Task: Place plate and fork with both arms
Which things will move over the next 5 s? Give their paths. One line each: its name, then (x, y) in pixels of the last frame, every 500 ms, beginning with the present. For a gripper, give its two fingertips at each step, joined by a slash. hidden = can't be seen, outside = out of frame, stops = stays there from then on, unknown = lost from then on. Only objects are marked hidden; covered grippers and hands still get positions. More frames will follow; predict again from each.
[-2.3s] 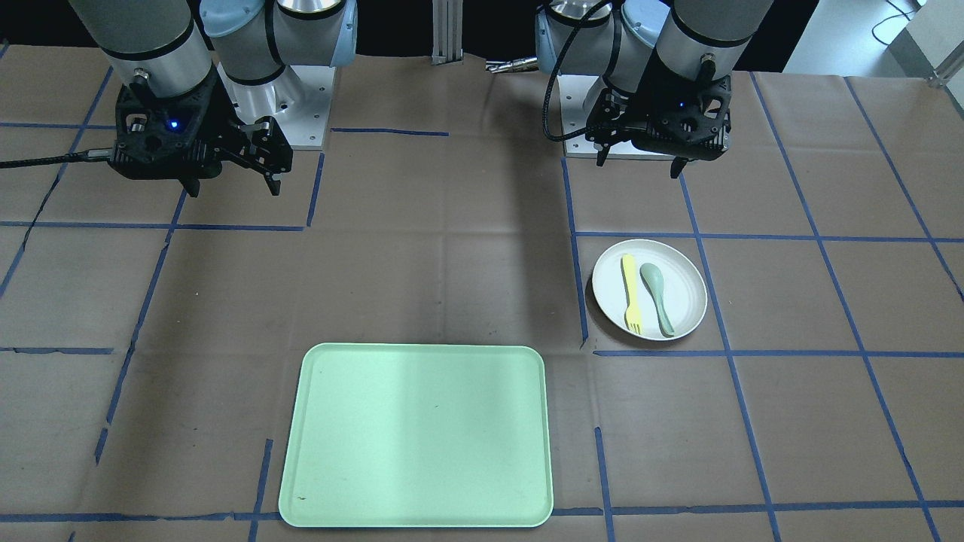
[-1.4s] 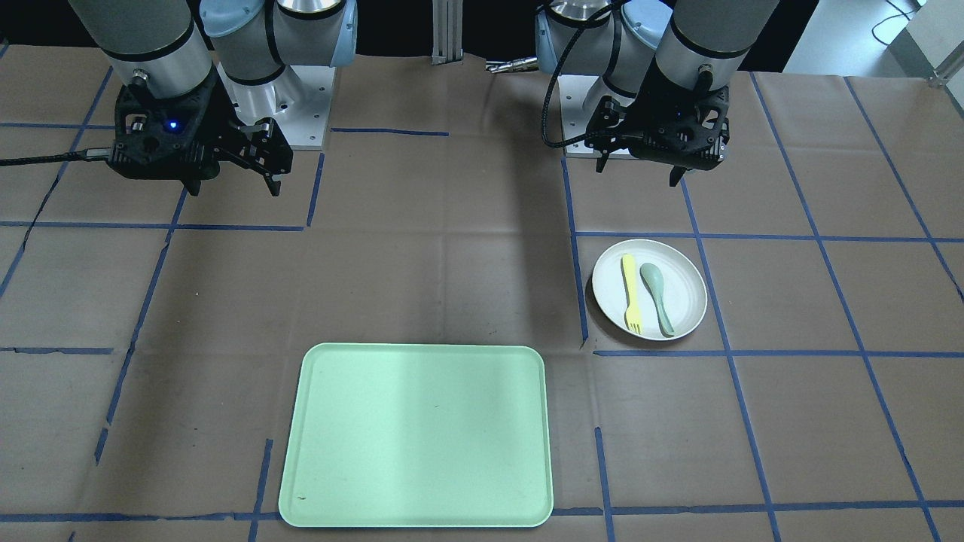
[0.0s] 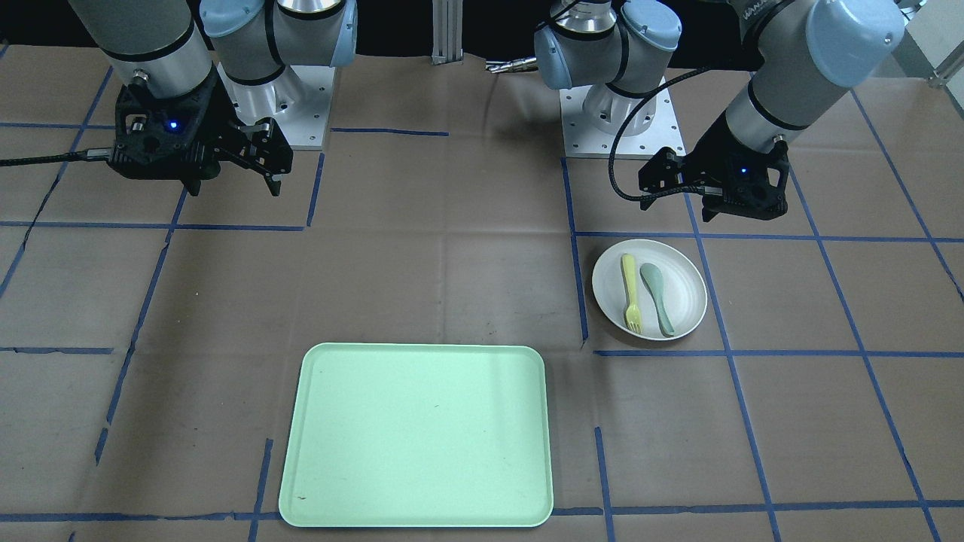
white round plate: (649, 289) (649, 289) (649, 289) (649, 289) (649, 289) (649, 289) (649, 289) (648, 288) (646, 286) (643, 283) (620, 290)
yellow plastic fork: (630, 292) (630, 292) (630, 292) (630, 292) (630, 292) (630, 292) (630, 292) (629, 291) (626, 289) (623, 286) (601, 294)
grey-green spoon: (657, 298) (657, 298) (657, 298) (657, 298) (657, 298) (657, 298) (657, 298) (656, 297) (653, 295) (650, 292) (629, 299)
robot's left gripper: (700, 217)/(644, 207) (716, 250)/(666, 233) (729, 285)/(685, 268) (725, 301)/(688, 287) (718, 302)/(687, 290) (711, 302)/(685, 291) (704, 301)/(684, 293) (697, 297)/(684, 291) (693, 294)/(685, 291) (690, 291)/(689, 291) (687, 288)/(685, 287)

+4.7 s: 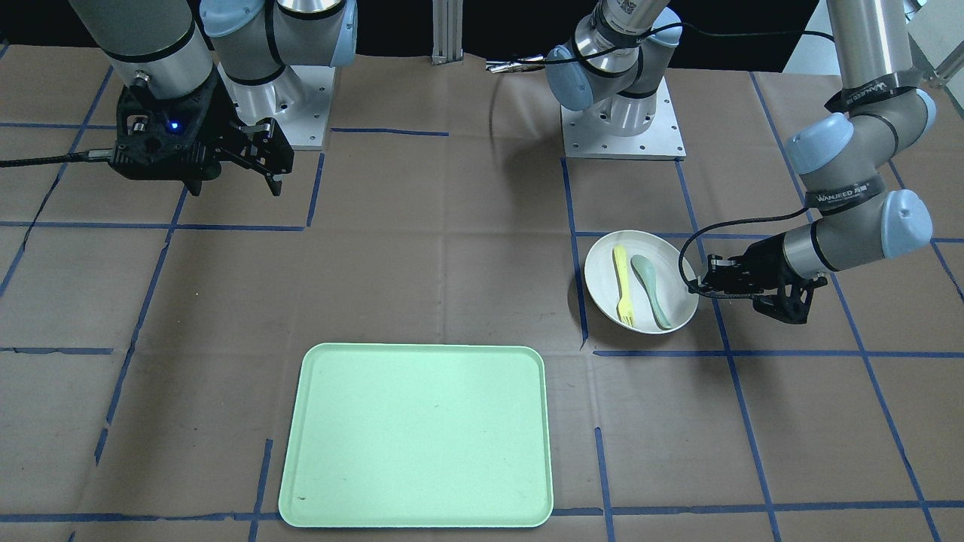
white round plate: (642, 282) (602, 298) (562, 314) (521, 356) (479, 404) (442, 444) (437, 437) stops
yellow plastic fork: (622, 285) (582, 302) (543, 319) (502, 361) (461, 408) (426, 448) (420, 440) stops
grey-green spoon: (649, 291) (612, 307) (575, 323) (535, 365) (495, 412) (459, 452) (453, 446) stops
robot's left gripper: (690, 289)/(688, 288) (675, 290)/(674, 290) (628, 313)/(626, 313) (577, 372)/(575, 371) (534, 437)/(532, 436) (509, 448)/(507, 447) (504, 441)/(502, 441) (503, 441)/(501, 440) (512, 442)/(493, 437) (562, 381)/(503, 363) (622, 228)/(557, 212)

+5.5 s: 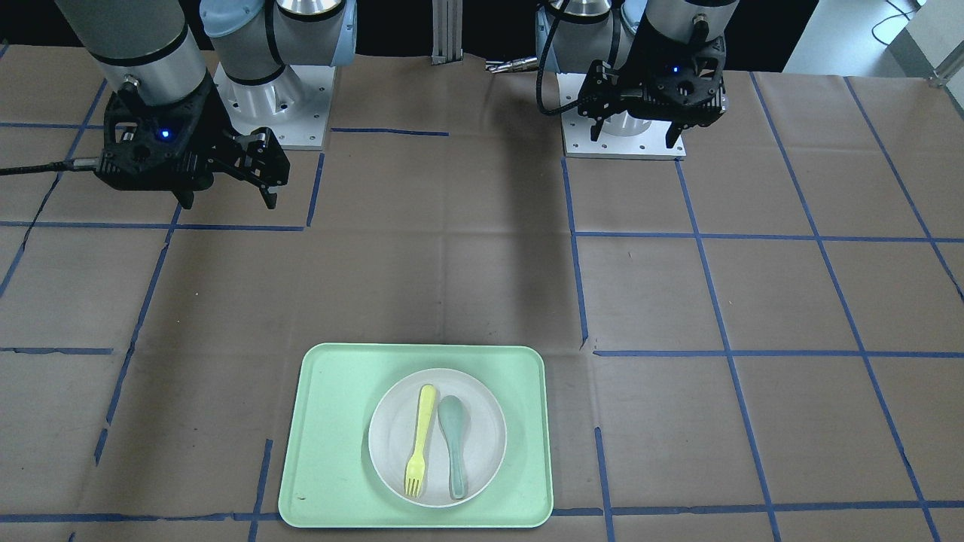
yellow plastic fork: (420, 440) (420, 440) (420, 440) (420, 440) (420, 440) (420, 440) (420, 440) (419, 440) (418, 441) (417, 442) (391, 438)
robot's left gripper: (665, 143)/(597, 137) (678, 145)/(612, 144) (679, 161)/(614, 160) (681, 171)/(616, 172) (665, 183)/(601, 181) (661, 186)/(597, 182) (662, 188)/(598, 184) (678, 188)/(613, 188) stops
robot's right gripper: (270, 202)/(193, 201) (328, 253)/(251, 253) (423, 340)/(349, 340) (440, 387)/(373, 385) (437, 408)/(384, 405) (427, 421)/(400, 419) (427, 425)/(401, 423) (427, 426)/(402, 424) (426, 426)/(405, 424) stops

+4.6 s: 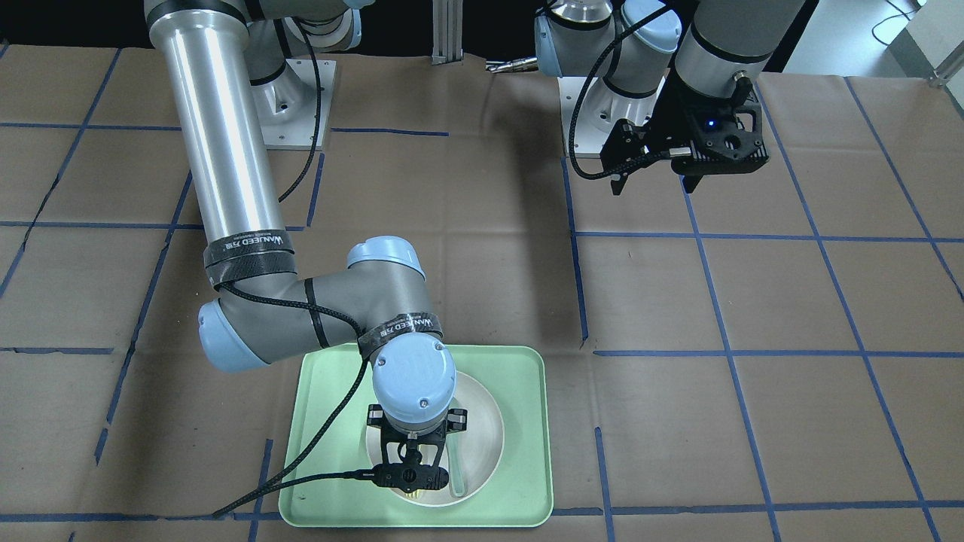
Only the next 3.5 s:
yellow plastic fork: (417, 443) (384, 437) (351, 430) (328, 427) stops
robot's right gripper: (421, 426)/(409, 426) (419, 420)/(407, 419) (382, 403)/(370, 402) (334, 402)/(321, 401) (332, 414)/(320, 413) (336, 418)/(301, 415) (310, 367)/(242, 366) (264, 238)/(191, 235)

